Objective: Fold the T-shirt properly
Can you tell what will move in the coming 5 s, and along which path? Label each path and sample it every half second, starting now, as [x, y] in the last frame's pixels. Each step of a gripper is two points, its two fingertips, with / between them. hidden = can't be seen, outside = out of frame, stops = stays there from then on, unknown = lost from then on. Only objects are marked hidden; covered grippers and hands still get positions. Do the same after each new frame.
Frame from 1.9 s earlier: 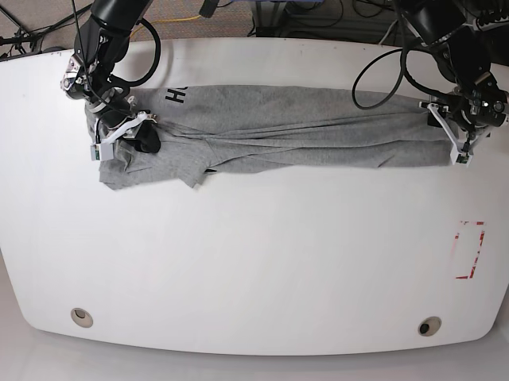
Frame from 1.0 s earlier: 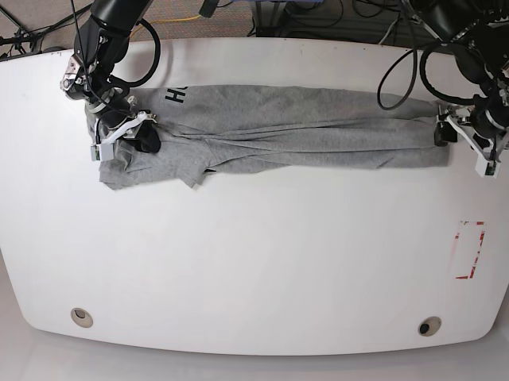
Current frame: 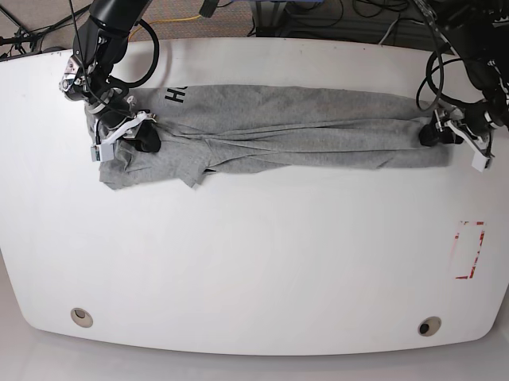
grey T-shirt with black lettering: [264, 133] [259, 133] [249, 133] [239, 133] [229, 133] [221, 133] [218, 132] [220, 131] stops
robot's left gripper: [449, 142]/[426, 144] [427, 138]/[418, 138] [439, 154]/[434, 153] [375, 149]/[370, 145] [309, 146]/[303, 142] [276, 149]/[271, 144] [265, 165]/[249, 146] [245, 186]/[227, 159] [361, 172]/[342, 154] [368, 154]/[353, 140] [377, 144]/[363, 130]
robot's right gripper: [153, 148]/[147, 147] [153, 148]/[147, 147] [153, 148]/[147, 147] [153, 147]/[148, 147] [153, 147]/[148, 146] [153, 146]/[148, 145] [153, 146]/[148, 145] [155, 146]/[150, 145] [156, 149]/[149, 150] [218, 158]/[204, 165] [252, 133]/[227, 146]

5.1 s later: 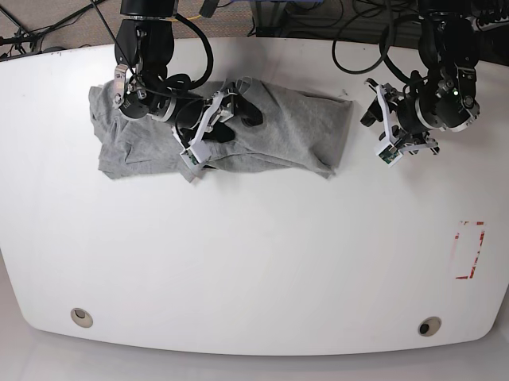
grey T-shirt with black lettering: [220, 129] [220, 129] [220, 129] [220, 129] [218, 130] [217, 130] [216, 130] [214, 130] [204, 134] [198, 137] [198, 137]
robot's left gripper: [378, 143]/[363, 129] [377, 142]/[363, 128] [377, 142]/[362, 128] [377, 143]/[362, 129] [377, 142]/[362, 128] [367, 141]/[353, 127] [332, 164]/[316, 151] [325, 152]/[311, 141] [325, 153]/[311, 143] [321, 149]/[307, 137] [312, 169]/[298, 156]
robot's right gripper: [256, 127]/[232, 140] [243, 135]/[219, 146] [249, 121]/[225, 134] [255, 137]/[247, 141] [246, 164]/[245, 164] [231, 157]/[225, 161] [244, 155]/[226, 169] [272, 145]/[263, 150] [241, 143]/[234, 147] [226, 150]/[220, 154] [202, 170]/[196, 174]

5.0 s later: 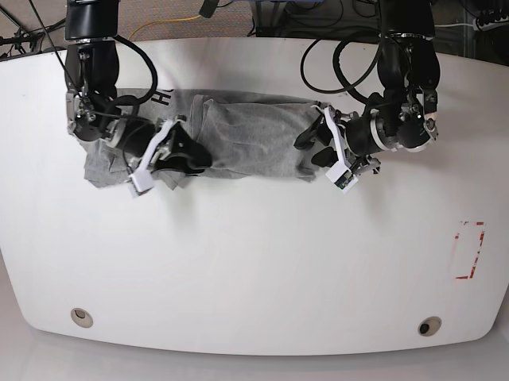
grey T-shirt with black lettering: [198, 137] [198, 137] [198, 137] [199, 136] [200, 135] [179, 131] [166, 128] [183, 130] [200, 131] stops
robot's left gripper: [313, 167]/[299, 154] [311, 165]/[297, 154] [311, 163]/[298, 152] [313, 163]/[299, 153] [312, 163]/[299, 152] [292, 156]/[279, 148] [251, 153]/[238, 145] [246, 157]/[234, 149] [247, 158]/[234, 150] [247, 158]/[235, 151] [253, 166]/[240, 158]
robot's right gripper: [209, 167]/[203, 171] [110, 182]/[91, 177] [64, 166]/[50, 152] [94, 159]/[78, 148] [120, 150]/[113, 147] [93, 147]/[91, 146] [108, 159]/[106, 159] [172, 153]/[170, 153] [206, 157]/[198, 158] [225, 157]/[197, 166] [211, 159]/[181, 176]

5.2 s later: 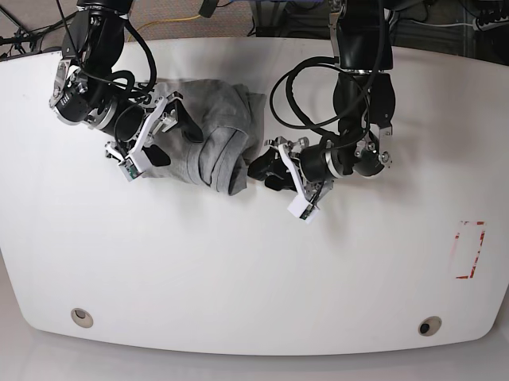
grey T-shirt with black lettering: [200, 133] [200, 132] [200, 129] [204, 132] [207, 136] [215, 143] [247, 161] [276, 173] [284, 175] [285, 177] [294, 181]
robot's left gripper: [266, 187]/[252, 179] [312, 203]/[297, 194] [291, 192]/[277, 179] [232, 155]/[219, 138] [237, 142]/[226, 127] [256, 184]/[246, 171] [287, 224]/[277, 209] [292, 229]/[280, 212] [289, 214]/[273, 200] [276, 222]/[257, 214] [292, 206]/[274, 200]
robot's right gripper: [199, 145]/[171, 164] [207, 140]/[202, 144] [195, 151]/[190, 154] [149, 181]/[143, 183] [160, 164]/[154, 166] [160, 140]/[155, 143] [195, 135]/[189, 138] [230, 131]/[225, 135] [254, 133]/[249, 138] [231, 146]/[226, 151] [154, 161]/[148, 163]

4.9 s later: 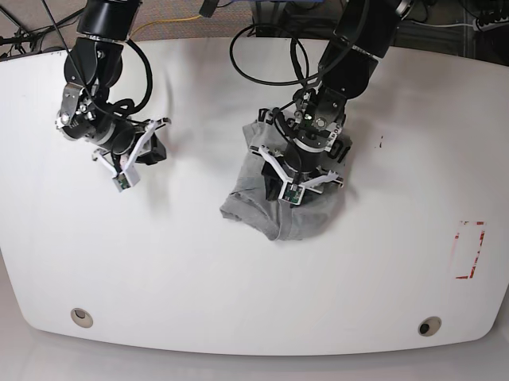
grey T-shirt with black lettering: [288, 178] [320, 193] [445, 181] [491, 164] stops
robot's left gripper: [290, 212]/[272, 206] [324, 216]/[307, 210] [449, 210]/[434, 207] [498, 190]/[484, 186] [477, 223]/[461, 216] [430, 188]/[411, 184] [400, 111]/[380, 107] [388, 21]/[369, 16] outside outside [362, 10]/[348, 8]
robot's right gripper: [166, 161]/[160, 163] [141, 159]/[135, 161] [136, 158]/[130, 160] [135, 166]/[128, 168] [130, 167]/[123, 169] [128, 165]/[121, 167] [132, 111]/[125, 113] [130, 36]/[124, 37] outside outside [188, 4]/[183, 4]

